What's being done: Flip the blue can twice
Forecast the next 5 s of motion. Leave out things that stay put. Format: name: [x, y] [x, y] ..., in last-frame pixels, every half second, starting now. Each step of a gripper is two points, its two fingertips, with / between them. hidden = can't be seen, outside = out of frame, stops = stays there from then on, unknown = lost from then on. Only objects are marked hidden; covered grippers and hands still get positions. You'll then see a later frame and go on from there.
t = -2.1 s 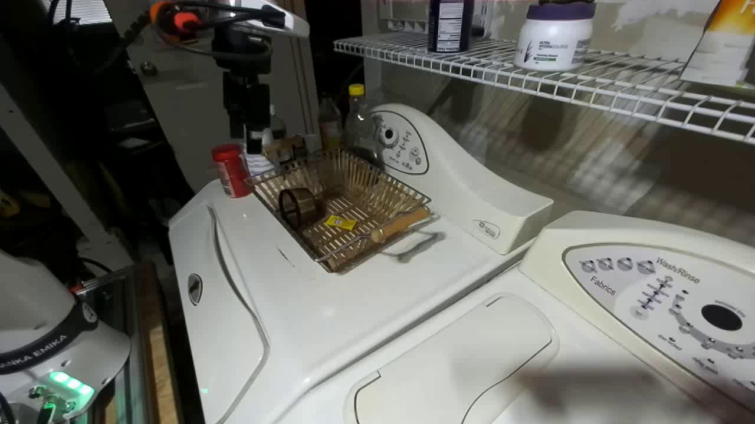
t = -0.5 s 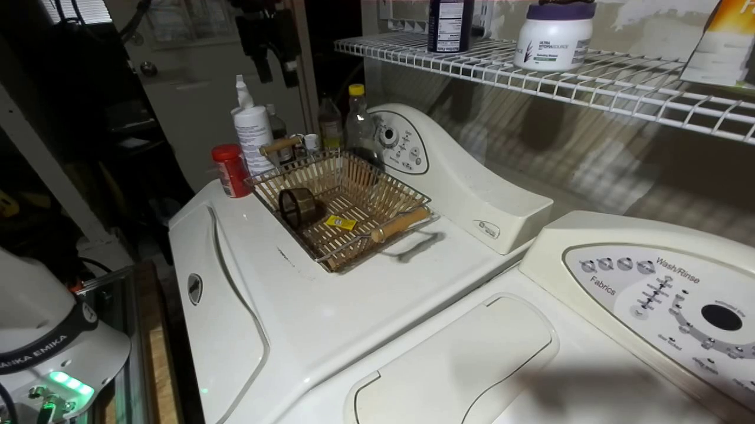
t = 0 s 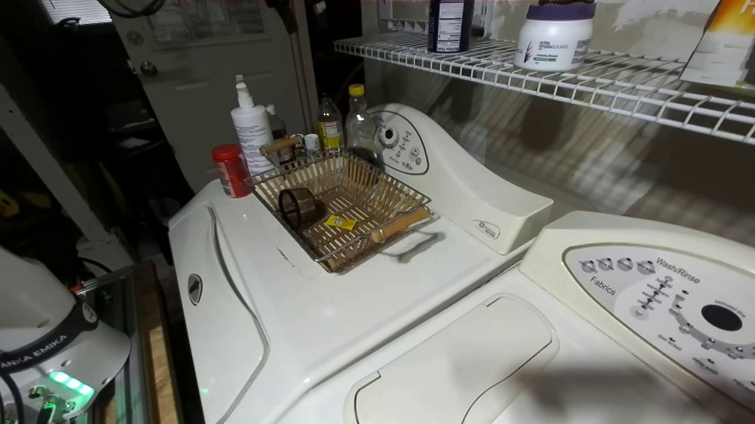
gripper: [323, 28]/[296, 32] [327, 25]/[300, 29] outside/[320, 8] outside outside outside outside outside outside outside outside/[434, 3]

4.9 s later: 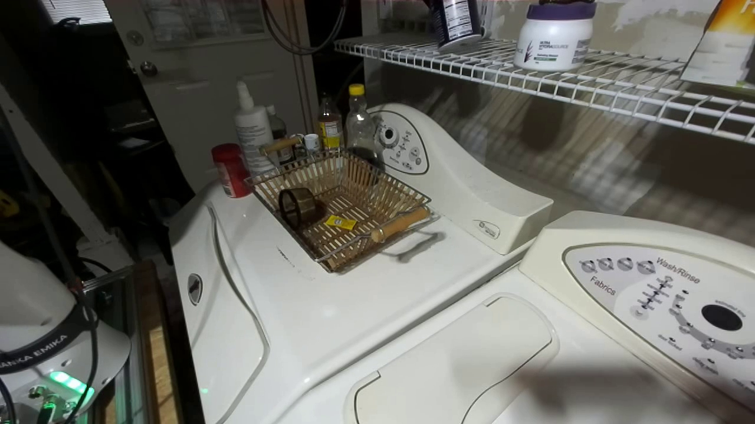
blue can: [453, 13] [452, 15] [451, 18] [449, 19] [446, 22] [440, 26] stops
gripper: outside/[435, 3] outside/[434, 9] outside/[431, 21] outside/[427, 24] outside/[417, 29] outside/[406, 33] outside/[404, 7] outside outside outside outside

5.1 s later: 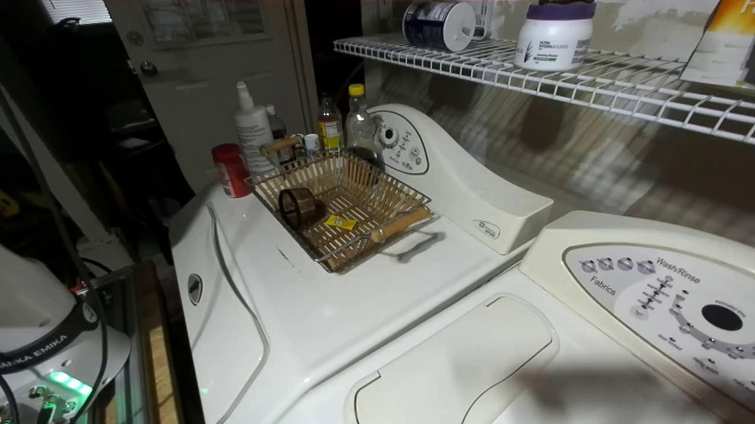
blue can: [440, 26] [440, 26] [440, 26] [440, 26] [440, 26] [440, 26] [442, 25] [440, 24] [442, 21] [445, 12] [449, 7]
gripper: outside outside [424, 3]/outside [436, 3]/outside [436, 17]/outside [433, 28]/[453, 2] [438, 32]/[460, 3] [445, 42]/[468, 13] [451, 34]/[471, 7] [461, 11]/outside outside

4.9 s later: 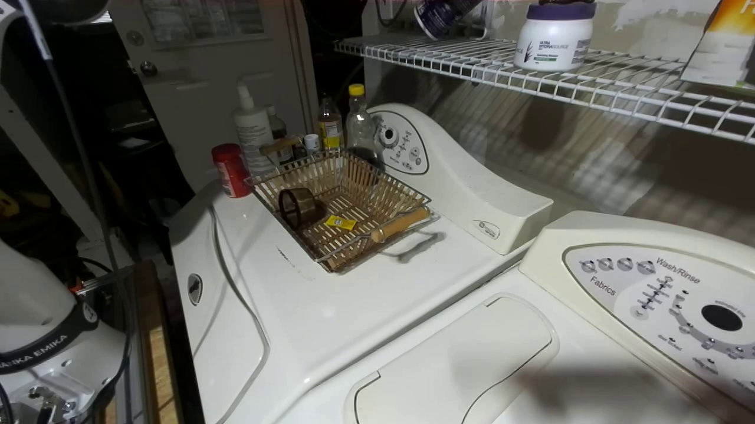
blue can: [448, 7] [455, 6] [457, 6] [464, 2] [466, 4] [467, 8] [465, 12] [460, 12] [451, 14] stops
gripper: outside outside outside outside outside outside outside outside [465, 15]/[436, 16] outside outside

